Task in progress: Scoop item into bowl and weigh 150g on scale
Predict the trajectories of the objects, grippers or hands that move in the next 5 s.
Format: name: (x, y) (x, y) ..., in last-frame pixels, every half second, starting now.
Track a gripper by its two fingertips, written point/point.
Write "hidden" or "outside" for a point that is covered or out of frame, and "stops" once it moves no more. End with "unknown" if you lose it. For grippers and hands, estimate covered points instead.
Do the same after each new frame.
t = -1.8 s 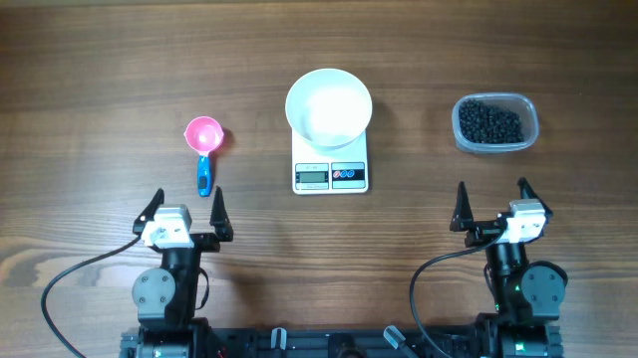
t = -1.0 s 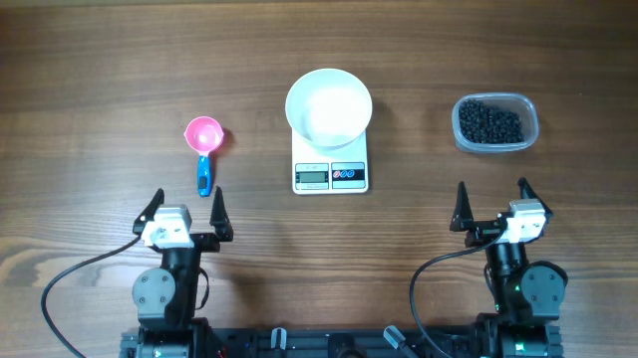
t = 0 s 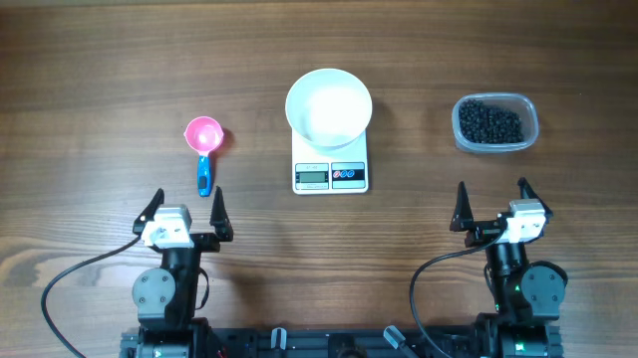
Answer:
left gripper: (161, 189)/(218, 186) (161, 189)/(218, 186) (161, 189)/(218, 186) (161, 189)/(218, 186) (161, 162)/(223, 168) (164, 127)/(227, 144) (172, 133)/(210, 140) (179, 138)/(192, 135) (189, 143)/(192, 136) (201, 147)/(204, 141) (209, 154)/(214, 148)

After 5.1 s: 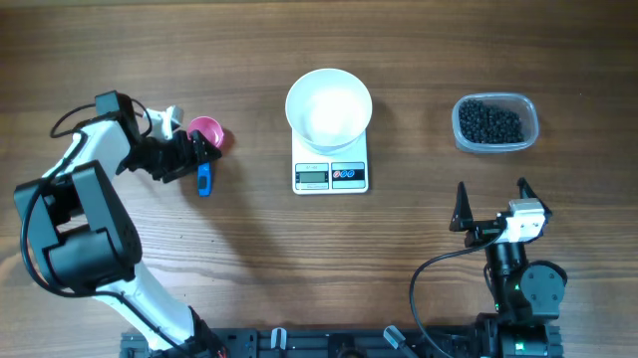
pink scoop with blue handle: (204, 149) (205, 150) (206, 145) (260, 62) (293, 37) (322, 26) (323, 22) (343, 22) (367, 27) (375, 36) (377, 37)
left gripper: (210, 155)/(216, 149) (210, 163)/(214, 159) (215, 157)/(219, 154) (278, 79)/(282, 74) (314, 56)/(318, 51) (344, 41)/(348, 36) (345, 37)/(349, 32) (364, 37)/(368, 32) (391, 41)/(395, 36) (402, 53)/(406, 48) (404, 53)/(408, 48)
right gripper: (462, 182)/(522, 178) (462, 182)/(522, 178) (462, 182)/(522, 178) (464, 180)/(526, 177) (464, 182)/(537, 167) (411, 155)/(452, 85) (426, 100)/(447, 76) (424, 93)/(430, 82) (402, 95)/(408, 85) (405, 92)/(409, 84) (406, 89)/(410, 82)

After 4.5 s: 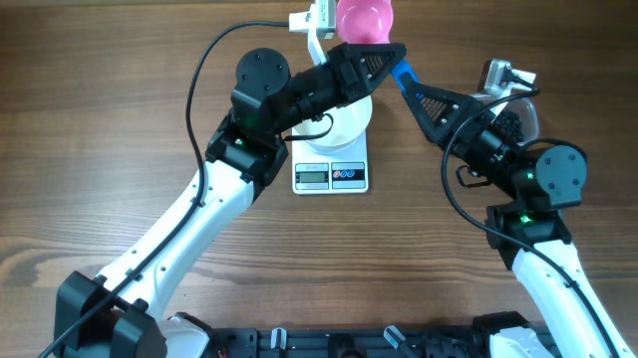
pink scoop with blue handle: (375, 36) (377, 37) (379, 37) (386, 38) (410, 40) (435, 41) (461, 48) (495, 72) (509, 78) (511, 73) (510, 70)
left gripper: (402, 53)/(406, 48) (404, 53)/(408, 48) (407, 53)/(411, 48) (409, 55)/(413, 50) (410, 67)/(415, 61) (410, 79)/(417, 72) (401, 97)/(408, 90) (350, 141)/(357, 136) (331, 163)/(338, 158) (334, 169)/(339, 165) (339, 176)/(343, 173)
right gripper: (405, 92)/(409, 84) (406, 89)/(410, 82) (407, 87)/(411, 80) (412, 84)/(416, 78) (432, 82)/(436, 77) (452, 80)/(457, 75) (475, 81)/(480, 77) (505, 96)/(511, 91) (517, 98)/(524, 94) (517, 93)/(524, 89) (516, 90)/(523, 86)

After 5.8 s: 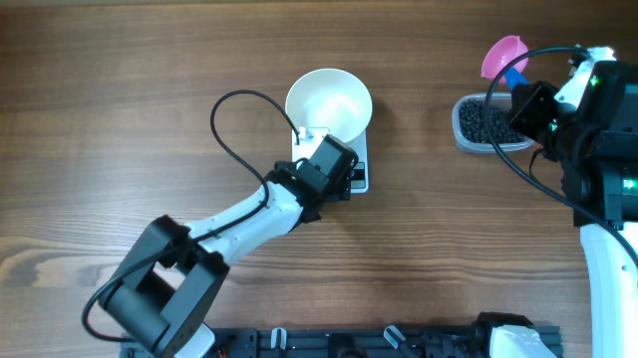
pink scoop with blue handle: (509, 70) (509, 70) (509, 70) (509, 70) (507, 79) (505, 80) (510, 62) (525, 56) (564, 28) (545, 22) (552, 2)
left gripper: (345, 180)/(349, 178) (345, 180)/(349, 178) (344, 179)/(348, 177) (344, 179)/(348, 177) (314, 182)/(319, 179) (274, 186)/(280, 182) stops
right gripper: (514, 88)/(521, 85) (514, 88)/(521, 85) (514, 88)/(521, 85) (514, 88)/(521, 85) (513, 96)/(519, 92) (511, 96)/(517, 92) (514, 79)/(520, 76) (527, 72)/(533, 70) (557, 50)/(564, 48) (544, 42)/(551, 40) (551, 15)/(558, 13)

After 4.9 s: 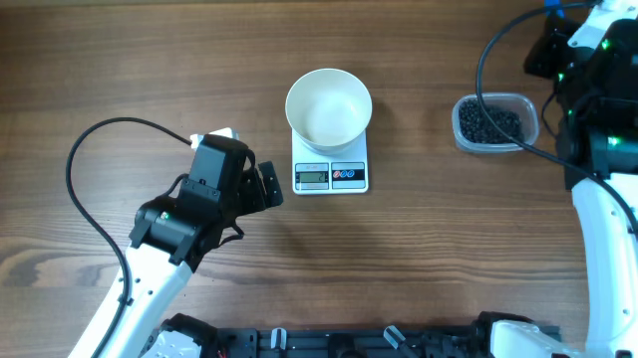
pink scoop with blue handle: (551, 2) (552, 2) (551, 2) (548, 12) (531, 62) (518, 115) (509, 120) (505, 123) (501, 125) stops
left gripper: (273, 187)/(279, 183) (284, 189)/(290, 185) (296, 200)/(303, 199) (300, 204)/(307, 204) stops
right gripper: (550, 17)/(557, 15) (550, 15)/(557, 13) (549, 16)/(556, 14) (545, 27)/(552, 25) (527, 79)/(534, 78) (514, 124)/(521, 123) (507, 132)/(513, 130) (505, 136)/(511, 133) (504, 139)/(509, 135) (502, 141)/(507, 137) (507, 142)/(512, 138)

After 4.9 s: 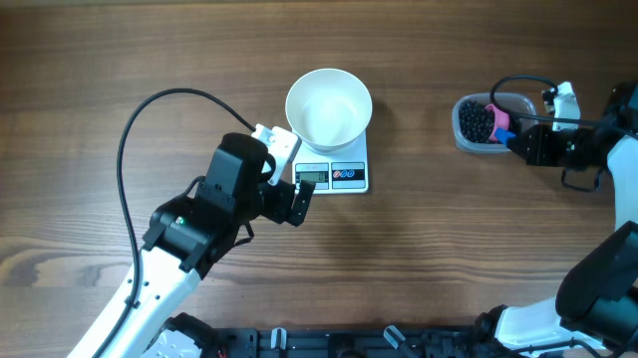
pink scoop with blue handle: (499, 125) (500, 125) (501, 124) (503, 124) (503, 121) (511, 116) (503, 100) (428, 78) (367, 62) (348, 70) (349, 82)
right gripper: (506, 142)/(511, 138) (508, 141)/(512, 137) (510, 138)/(514, 134) (516, 137)/(520, 133) (517, 135)/(521, 131) (531, 134)/(535, 130) (528, 121)/(532, 116) (459, 96)/(462, 91) (398, 80)/(401, 75) (374, 87)/(377, 82) (372, 98)/(376, 93)

